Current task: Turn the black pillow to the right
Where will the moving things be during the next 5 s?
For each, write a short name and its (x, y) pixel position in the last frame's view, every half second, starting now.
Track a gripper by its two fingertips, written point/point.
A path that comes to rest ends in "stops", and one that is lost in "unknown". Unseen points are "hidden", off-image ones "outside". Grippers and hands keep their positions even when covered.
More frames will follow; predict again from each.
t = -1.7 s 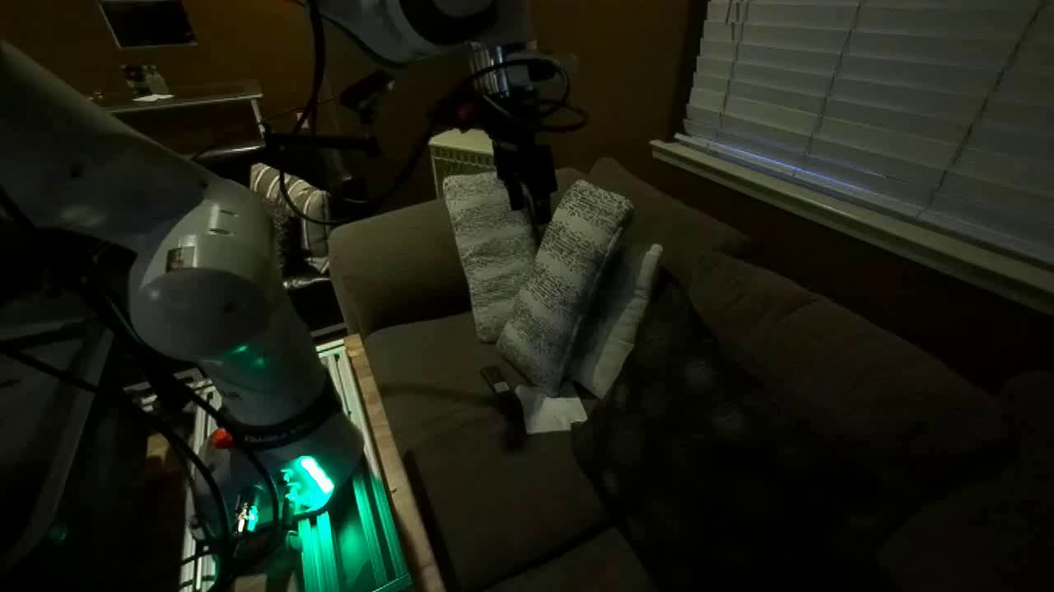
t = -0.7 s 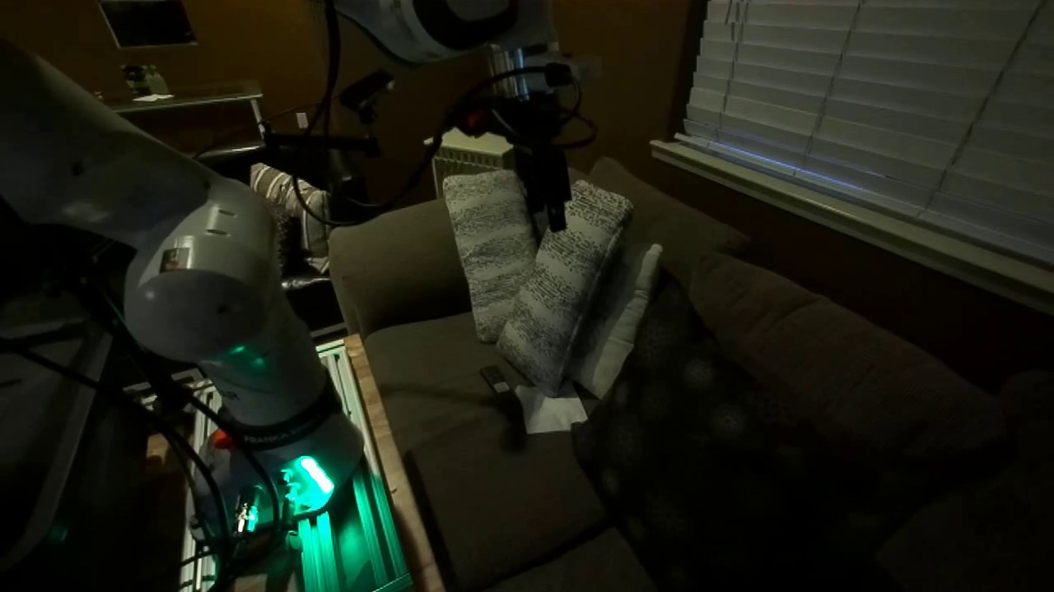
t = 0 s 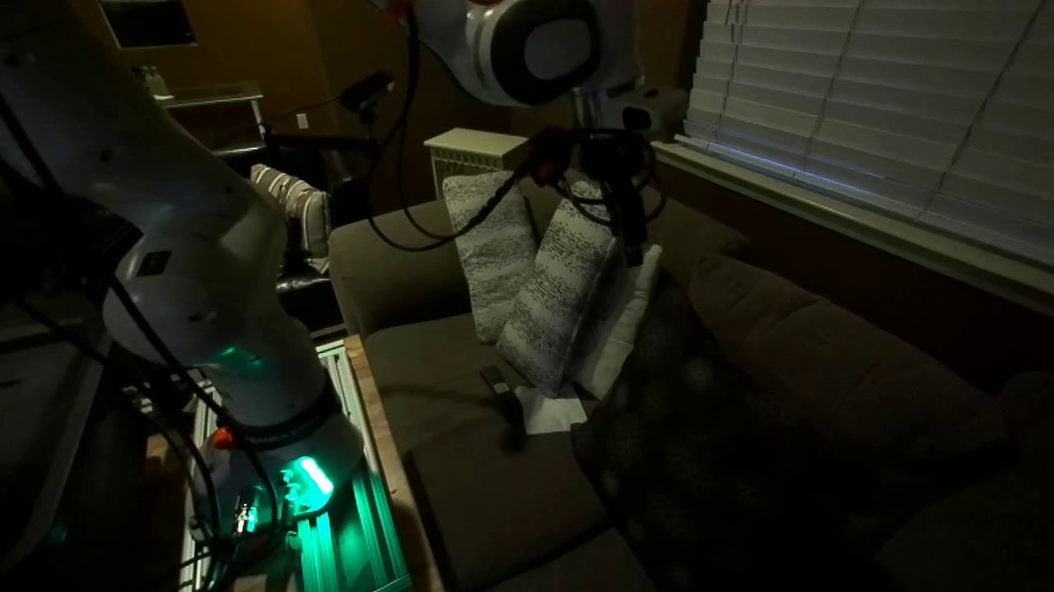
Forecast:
black patterned pillow: (720, 459) (720, 459) (720, 459) (720, 459) (720, 459) (720, 459) (720, 459) (720, 459) (717, 458) (706, 450) (680, 445)
black robot gripper: (634, 265)/(621, 240) (664, 294)/(651, 267) (694, 322)/(681, 294) (709, 348)/(697, 317) (712, 364)/(700, 333) (713, 373)/(703, 344) (714, 379)/(705, 353) (715, 385)/(707, 362) (698, 370)/(695, 359) (685, 352)/(683, 346) (659, 341)/(658, 334)

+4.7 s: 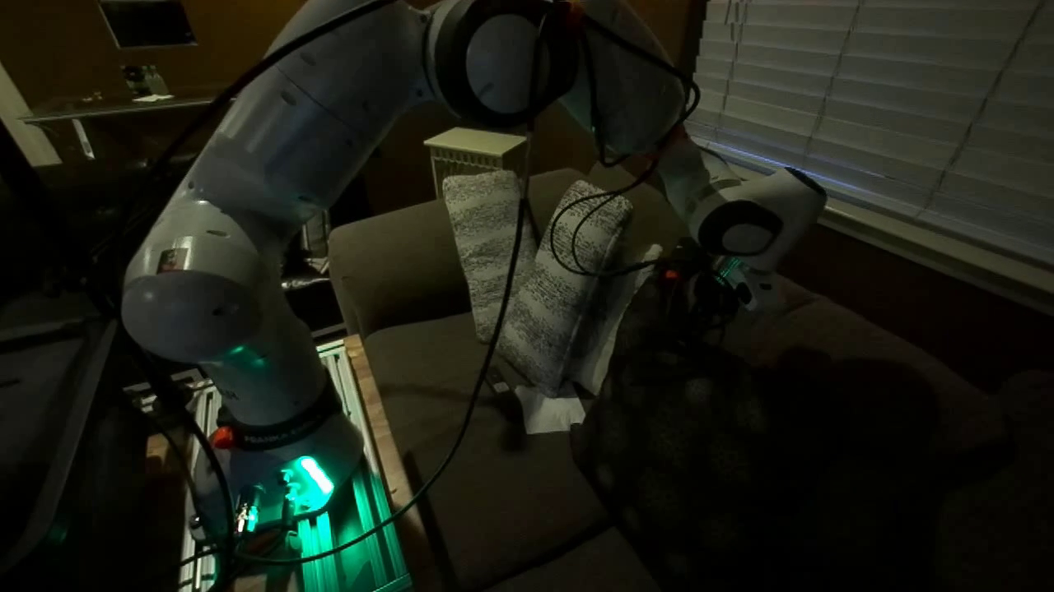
black patterned pillow: (702, 447) (670, 444) (638, 441) (607, 437) (595, 431) (583, 426) (587, 422) (591, 418) (599, 414) (612, 427) (629, 448)
white paper sheet: (550, 409) hidden hidden hidden hidden hidden (538, 393) stops
black robot gripper: (682, 347)/(680, 340) (647, 337)/(647, 331) (612, 328)/(614, 322) (580, 319)/(583, 314) (581, 319)/(586, 315) (584, 319)/(589, 316) (593, 323)/(598, 320) (604, 318)/(609, 315) (614, 319)/(619, 316) (610, 350)/(615, 347) (613, 376)/(619, 373)

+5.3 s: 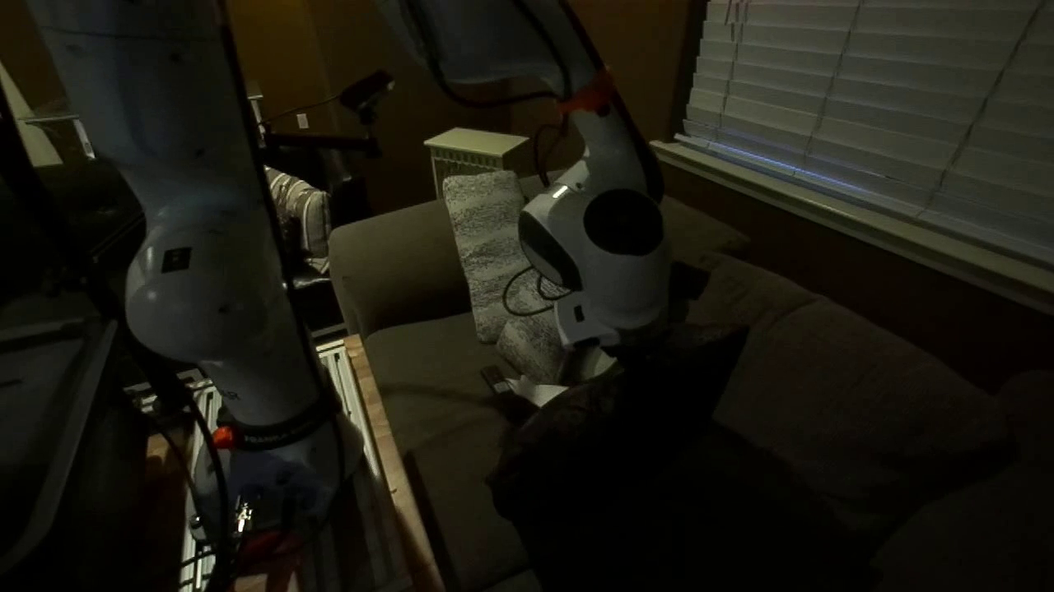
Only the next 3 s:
black patterned pillow: (644, 467) (644, 484) (644, 501) stops
black robot gripper: (619, 390)/(626, 386) (604, 391)/(624, 391) (589, 392)/(622, 395) (571, 397)/(608, 398) (573, 394)/(610, 385) (591, 380)/(623, 361) (603, 368)/(626, 344)

